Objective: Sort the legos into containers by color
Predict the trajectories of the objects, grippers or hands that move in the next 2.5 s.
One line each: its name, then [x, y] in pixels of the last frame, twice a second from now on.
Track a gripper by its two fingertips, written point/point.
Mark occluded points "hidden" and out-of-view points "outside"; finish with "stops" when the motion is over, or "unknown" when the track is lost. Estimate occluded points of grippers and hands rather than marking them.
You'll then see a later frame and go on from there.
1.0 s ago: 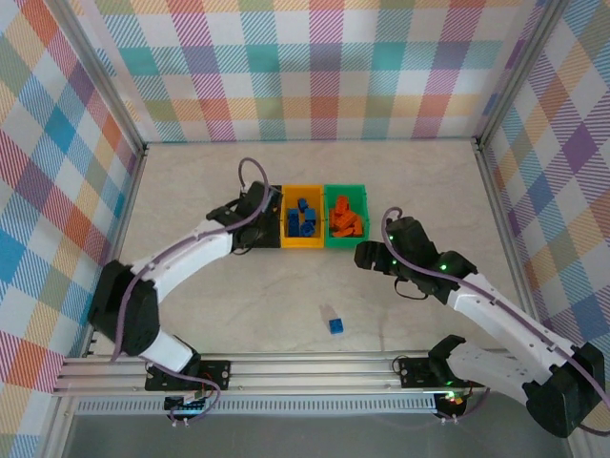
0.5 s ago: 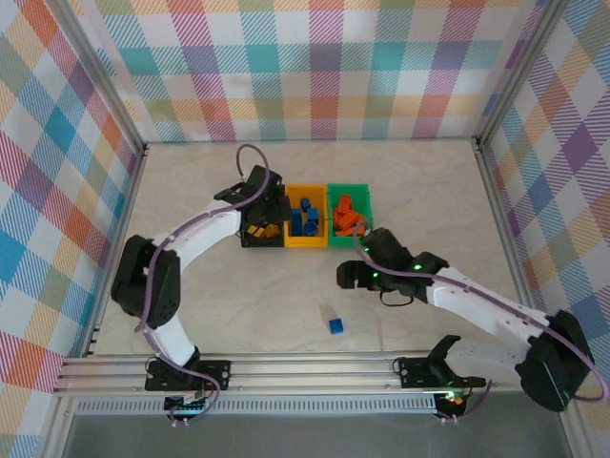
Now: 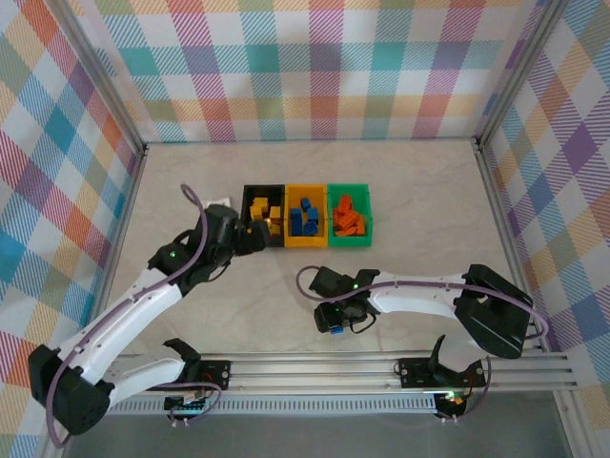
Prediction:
blue lego brick: [335, 326] hidden hidden [296, 209] stops
robot's left gripper: [227, 235]/[262, 227] [210, 263]/[244, 253] [200, 262]/[235, 251] [199, 253]/[233, 239] [177, 230]/[211, 222] [190, 232]/[222, 228]
robot's right gripper: [324, 323]/[344, 317] [321, 313]/[331, 310] [296, 210]/[308, 208] [305, 201]/[335, 198] [348, 229]/[383, 229] [394, 216]/[430, 220]

